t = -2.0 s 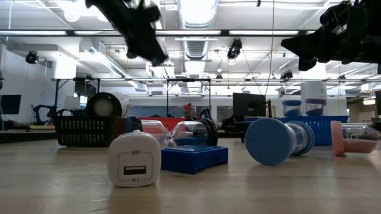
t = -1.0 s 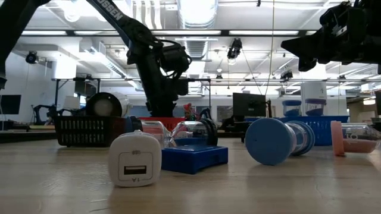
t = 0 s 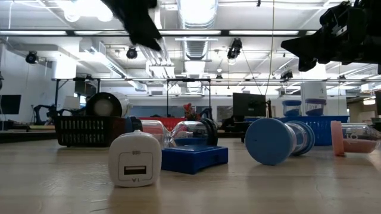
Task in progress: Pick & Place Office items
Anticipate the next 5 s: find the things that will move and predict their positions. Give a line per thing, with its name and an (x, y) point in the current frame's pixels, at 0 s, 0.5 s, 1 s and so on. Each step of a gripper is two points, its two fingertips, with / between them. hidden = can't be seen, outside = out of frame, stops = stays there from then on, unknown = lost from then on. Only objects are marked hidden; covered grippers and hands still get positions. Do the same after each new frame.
robot's left gripper: (161, 52)/(161, 42) (119, 23)/(116, 18) (109, 33)/(109, 33) (106, 53)/(106, 53) (106, 57)/(106, 57) (105, 63)/(105, 63) stops
robot's right gripper: (281, 44)/(281, 44) (281, 44)/(281, 44) (281, 45)/(281, 45) (279, 49)/(279, 49) (258, 47)/(258, 48) (230, 43)/(230, 45) (220, 71)/(218, 75) (199, 115)/(196, 112) (186, 132)/(186, 129) (189, 141)/(188, 139) (189, 137)/(187, 135)

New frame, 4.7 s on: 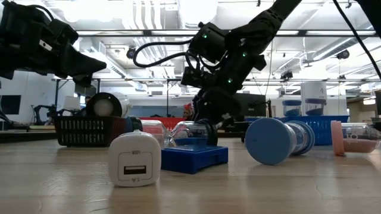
small pale lavender block: hidden hidden hidden hidden hidden (181, 109) (190, 70) (184, 48) (176, 40) (171, 35) (166, 29)
robot's left gripper: (105, 66)/(104, 66) (105, 66)/(105, 66) (105, 66)/(104, 66) (105, 66)/(104, 66) (105, 67)/(104, 67) (104, 72)/(104, 72) (111, 65)/(111, 65) (129, 41)/(123, 31) (152, 35)/(145, 24) (165, 28)/(158, 15) (173, 32)/(167, 20)
robot's right gripper: (188, 136)/(187, 135) (189, 139)/(188, 137) (188, 135)/(187, 135) (184, 133)/(184, 132) (182, 139)/(182, 139) (185, 103)/(185, 105) (195, 58)/(194, 62) (187, 49)/(186, 53) (170, 32)/(171, 37) (167, 25)/(167, 30) (167, 27)/(168, 32)

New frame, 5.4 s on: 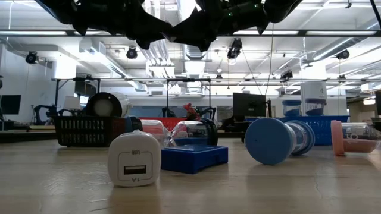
small pale lavender block: (168, 34) (166, 30) (155, 12) (125, 16) (111, 57) (98, 99) hidden hidden hidden hidden hidden
robot's left gripper: (173, 32)/(170, 27) (171, 29)/(167, 23) (158, 12)/(153, 6) (129, 18)/(123, 11) (114, 61)/(110, 54) (100, 105)/(98, 100) (90, 131)/(88, 127) (92, 134)/(89, 131) (110, 112)/(106, 106) (116, 26)/(112, 23) (115, 44)/(115, 44)
robot's right gripper: (168, 31)/(169, 35) (168, 29)/(168, 36) (186, 27)/(186, 37) (239, 26)/(237, 33) (267, 44)/(267, 44) (270, 49)/(270, 49) stops

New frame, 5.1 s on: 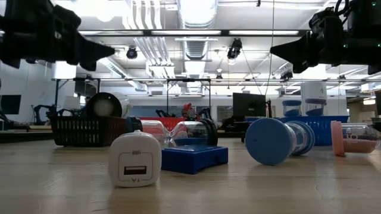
pink hourglass timer: (379, 139) (379, 139) (379, 139) (379, 139) (379, 139) (379, 139) (378, 138) (378, 138) (355, 103) (306, 63) (241, 51)
robot's left gripper: (114, 51)/(114, 51) (110, 67)/(110, 67) (111, 66)/(110, 65) (112, 57)/(112, 57) (110, 60)/(110, 60) (110, 60)/(109, 60) (110, 60)/(109, 60) (109, 62)/(109, 61) (109, 63)/(109, 62) (110, 64)/(109, 64) (112, 53)/(111, 51)
robot's right gripper: (270, 50)/(270, 50) (261, 35)/(261, 35) (307, 31)/(307, 31) (372, 53)/(372, 55) outside outside outside outside outside (305, 48)/(302, 53) (232, 48)/(231, 49)

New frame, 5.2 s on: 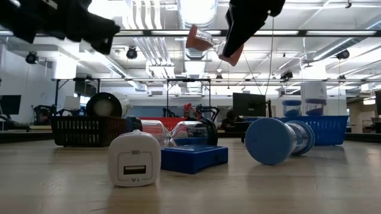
pink hourglass timer: (214, 46) (205, 30) (202, 29) (201, 27) (196, 22) (189, 15) (183, 9) (132, 0) (113, 7) (111, 7) (114, 2)
robot's left gripper: (118, 29)/(113, 25) (153, 21)/(137, 18) (179, 10)/(166, 7) (191, 17)/(178, 17) (190, 19)/(180, 19) (188, 17)/(181, 17) (171, 1)/outside outside (102, 10)/outside stops
robot's right gripper: (226, 54)/(224, 54) (217, 38)/(216, 43) (213, 37)/(213, 41) (212, 35)/(212, 40) (211, 34)/(211, 39) (211, 33)/(211, 39) (214, 5)/(214, 14) outside outside/(243, 7) outside/(268, 7) (282, 17)/(274, 23)

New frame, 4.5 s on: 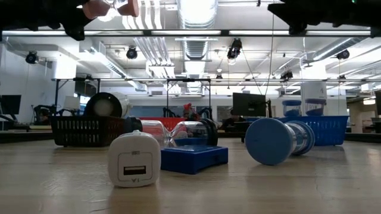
robot's left gripper: (100, 10)/outside (101, 11)/outside outside outside outside outside outside outside outside outside outside
robot's right gripper: outside/(268, 7) (282, 17)/(274, 23) outside outside outside outside outside outside outside outside outside

